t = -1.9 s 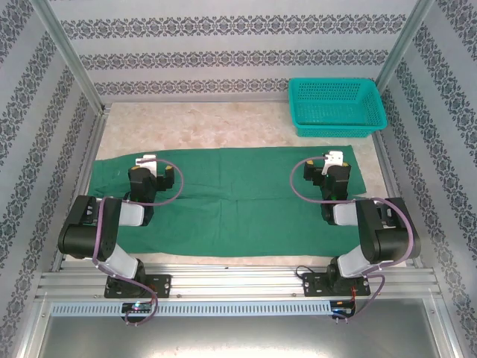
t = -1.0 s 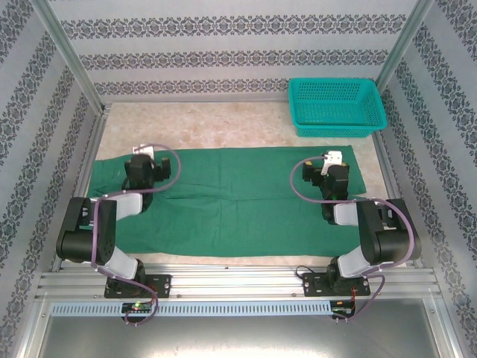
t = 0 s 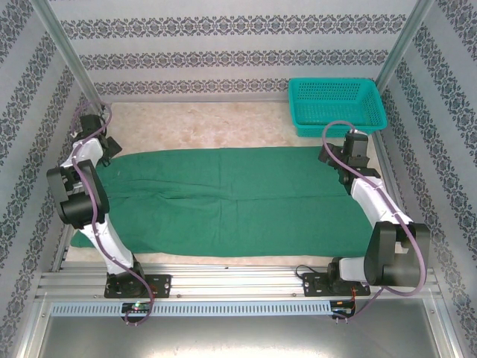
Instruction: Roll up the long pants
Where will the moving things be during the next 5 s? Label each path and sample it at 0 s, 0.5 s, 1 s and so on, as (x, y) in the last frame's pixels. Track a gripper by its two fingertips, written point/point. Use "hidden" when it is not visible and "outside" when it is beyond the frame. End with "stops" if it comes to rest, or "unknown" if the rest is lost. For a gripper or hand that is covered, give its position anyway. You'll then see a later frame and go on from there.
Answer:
robot's left gripper: (90, 166)/(110, 151) (94, 176)/(110, 160) (95, 169)/(107, 157) (88, 164)/(105, 150) (96, 164)/(113, 151) (101, 160)/(109, 154) (105, 164)/(106, 164) (106, 163)/(107, 163) stops
robot's right gripper: (328, 150)/(353, 159) (327, 153)/(351, 163) (322, 151)/(346, 160) (319, 142)/(343, 152) (319, 142)/(343, 152) (320, 144)/(344, 153) (344, 151)/(365, 166) (349, 149)/(365, 163) (345, 151)/(358, 160) (339, 151)/(353, 160) (343, 154)/(359, 164)

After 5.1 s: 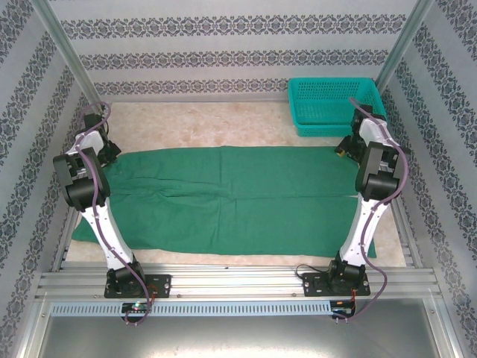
green long pants: (227, 200) (227, 200) (228, 199) (229, 192) (227, 187) (227, 193) (229, 208) (229, 213) (225, 222) stops
robot's left gripper: (109, 162)/(109, 161) (109, 162)/(110, 161) (110, 161)/(111, 160) (100, 135)/(101, 135) (85, 134)/(86, 133) (76, 140)/(76, 139) (73, 182)/(73, 181) (70, 208)/(71, 207) (65, 225)/(65, 223) (61, 222)/(59, 206) (107, 179)/(108, 179)
robot's right gripper: (344, 156)/(360, 166) (348, 161)/(359, 166) (354, 165)/(355, 165) (361, 148)/(362, 148) (365, 145)/(366, 145) (375, 156)/(376, 156) (374, 187)/(375, 187) (371, 210)/(372, 210) (378, 225)/(378, 225) (380, 199)/(391, 225) (318, 199)/(319, 200)

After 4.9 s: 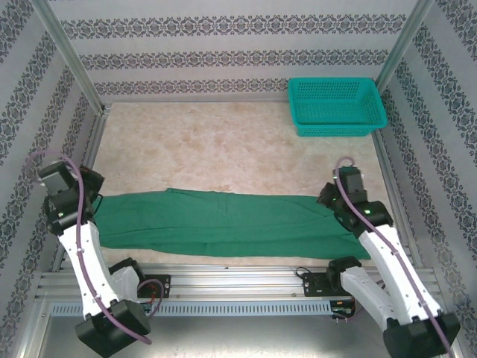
green long pants: (224, 224) (224, 224) (223, 222) (222, 216) (223, 194) (223, 189) stops
robot's left gripper: (94, 176)/(94, 175) (134, 193)/(134, 192) (140, 201)/(140, 201) (142, 204)/(142, 204) (146, 173)/(146, 173) (138, 146)/(146, 139) (156, 171)/(163, 167) (162, 171)/(168, 167) (162, 170)/(167, 167) stops
robot's right gripper: (328, 192)/(330, 193) (294, 209)/(295, 209) (279, 208)/(279, 208) (277, 197)/(278, 198) (287, 174)/(288, 174) (321, 137)/(339, 150) (362, 175)/(375, 191) (360, 180)/(368, 190) (364, 168)/(364, 168) (358, 168)/(358, 168) (323, 209)/(342, 213)

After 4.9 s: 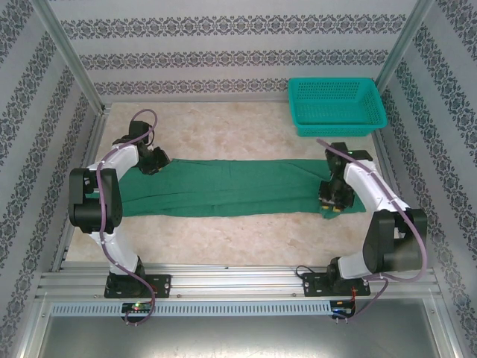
robot's right gripper: (328, 207)/(334, 208) (344, 203)/(357, 209) (326, 206)/(336, 212) (312, 210)/(326, 215) (321, 208)/(334, 214) (312, 194)/(324, 199) (296, 197)/(307, 200) (326, 179)/(327, 179) (350, 170)/(351, 171) (360, 139)/(360, 139) (347, 207)/(353, 208)

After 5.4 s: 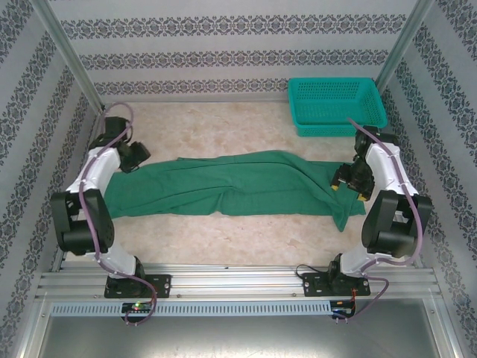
robot's left gripper: (134, 164)/(144, 157) (86, 211)/(93, 195) (103, 216)/(108, 201) (106, 218)/(112, 201) (106, 226)/(112, 208) (107, 211)/(107, 211) (82, 187)/(82, 186) (84, 190)/(84, 189) stops
robot's right gripper: (337, 189)/(357, 198) (326, 181)/(343, 189) (325, 181)/(342, 189) (326, 180)/(342, 188) (324, 181)/(340, 190) (323, 180)/(339, 189) (336, 169)/(350, 179) (334, 177)/(348, 186) (338, 181)/(343, 185) (369, 164)/(369, 164) (346, 173)/(362, 182)

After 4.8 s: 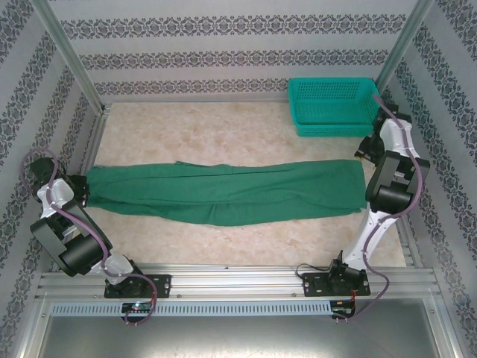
robot's left gripper: (86, 192)/(86, 191) (87, 191)/(87, 190) (93, 189)/(93, 188) (90, 186)/(91, 185) (80, 177)/(80, 175) (76, 203)/(76, 202) (80, 190)/(80, 188) (117, 199)/(117, 198) (116, 184)/(116, 184) (122, 178)/(127, 170) (131, 173)/(137, 165)
robot's right gripper: (362, 160)/(374, 167) (341, 195)/(356, 204) (340, 202)/(351, 210) (356, 191)/(356, 191) (368, 187)/(368, 187) (359, 207)/(359, 208) (348, 188)/(348, 189) (321, 186)/(321, 186) (339, 185)/(339, 186) (360, 174)/(372, 189) (354, 198)/(369, 219)

